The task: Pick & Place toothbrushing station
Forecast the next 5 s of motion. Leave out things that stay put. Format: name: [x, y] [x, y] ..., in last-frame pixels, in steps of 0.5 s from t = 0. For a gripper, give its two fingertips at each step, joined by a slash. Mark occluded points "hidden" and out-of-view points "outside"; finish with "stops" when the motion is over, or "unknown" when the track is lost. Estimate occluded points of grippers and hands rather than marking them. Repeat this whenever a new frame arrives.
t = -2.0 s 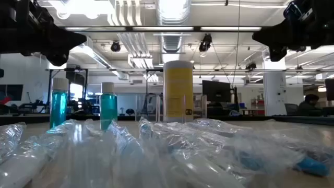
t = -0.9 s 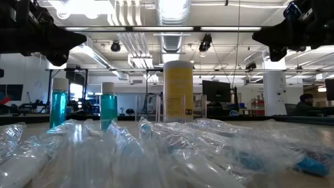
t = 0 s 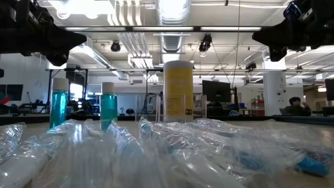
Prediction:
small blue mouthwash bottle: [109, 107] [109, 107] [109, 107] [109, 107] [109, 107] [109, 107] [109, 107] [109, 107] [109, 107] [109, 107] [118, 95]
robot's left gripper: [86, 46]/[85, 45] [85, 45]/[85, 45] [86, 43]/[85, 42] [87, 16]/[87, 15] [104, 25]/[104, 25] [113, 51]/[109, 48] [120, 64]/[109, 60] [116, 80]/[102, 77] [116, 90]/[102, 88] [115, 91]/[105, 91] [112, 89]/[106, 88]

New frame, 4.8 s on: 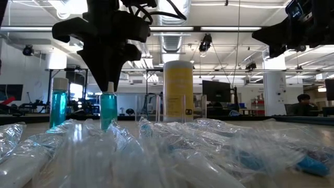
small blue mouthwash bottle: [109, 107] [129, 80] [148, 82] [168, 84] [166, 97] [164, 107] stops
robot's left gripper: [114, 91]/[107, 91] [132, 65]/[127, 64] [160, 47]/[159, 46] [167, 73]/[166, 73] [167, 87]/[166, 87] [164, 97]/[163, 97] [165, 95]/[163, 96] [160, 60]/[159, 59] [119, 7]/[118, 6] [83, 19]/[83, 19] [68, 61]/[56, 59]

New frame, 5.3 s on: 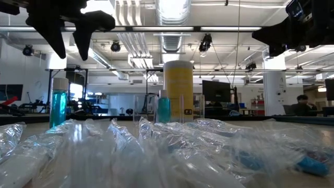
small blue mouthwash bottle: [59, 105] [59, 105] [59, 105] [59, 105] [59, 105] [59, 105] [59, 105] [62, 102] [84, 91] [130, 81] [166, 75]
robot's left gripper: [86, 59]/[67, 57] [83, 70]/[58, 66] [77, 81]/[50, 78] [76, 82]/[49, 78] [75, 82]/[50, 79] [72, 85]/[46, 83] [75, 86]/[49, 84] [69, 86]/[57, 85] [109, 52]/[100, 49] [160, 31]/[159, 28] [168, 64]/[167, 64]

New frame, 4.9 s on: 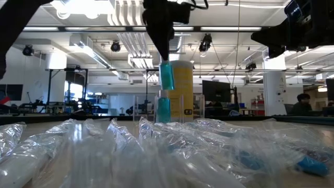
small blue mouthwash bottle: [166, 72] [165, 85] [164, 98] [164, 106] stops
robot's left gripper: [165, 61]/[165, 60] [165, 74]/[164, 73] [164, 88]/[164, 88] [163, 96]/[163, 97] [162, 88]/[162, 89] [159, 71]/[157, 70] [141, 66]/[141, 66] [122, 88]/[122, 88] [120, 101]/[120, 101] [124, 103]/[124, 103] [130, 106]/[130, 106]
robot's right gripper: [252, 36]/[251, 37] [252, 36]/[251, 37] [252, 36]/[251, 37] [252, 36]/[251, 37] [252, 36]/[251, 37] [252, 36]/[251, 37] [252, 37]/[251, 38] [238, 45]/[238, 45] [210, 57]/[210, 57] [193, 86]/[193, 86] [199, 98]/[199, 98]

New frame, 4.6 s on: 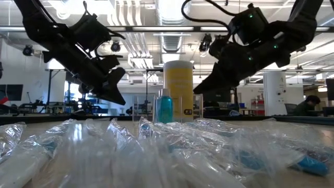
robot's left gripper: [125, 103]/[125, 103] [130, 108]/[130, 108] [133, 111]/[133, 111] [122, 100]/[122, 100] [119, 56]/[119, 56] [110, 44]/[110, 43] [111, 41]/[111, 41] [105, 49]/[104, 49] [99, 57]/[98, 57] stops
robot's right gripper: [194, 91]/[194, 91] [198, 98]/[199, 98] [199, 98]/[199, 98] [206, 69]/[206, 69] [254, 22]/[254, 23] [328, 14]/[322, 20] outside outside outside outside outside

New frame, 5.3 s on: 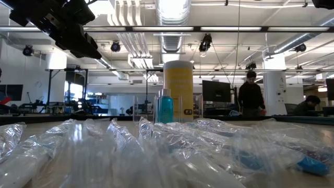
small blue mouthwash bottle: hidden hidden hidden hidden hidden [279, 48] [210, 47] [182, 50] [176, 63] [176, 72] [176, 80]
robot's right gripper: outside outside outside outside outside [296, 33]/[300, 37] [212, 35]/[216, 39] [185, 40]/[188, 43] [176, 54]/[180, 55] [175, 65]/[178, 66] [174, 71]/[178, 71]

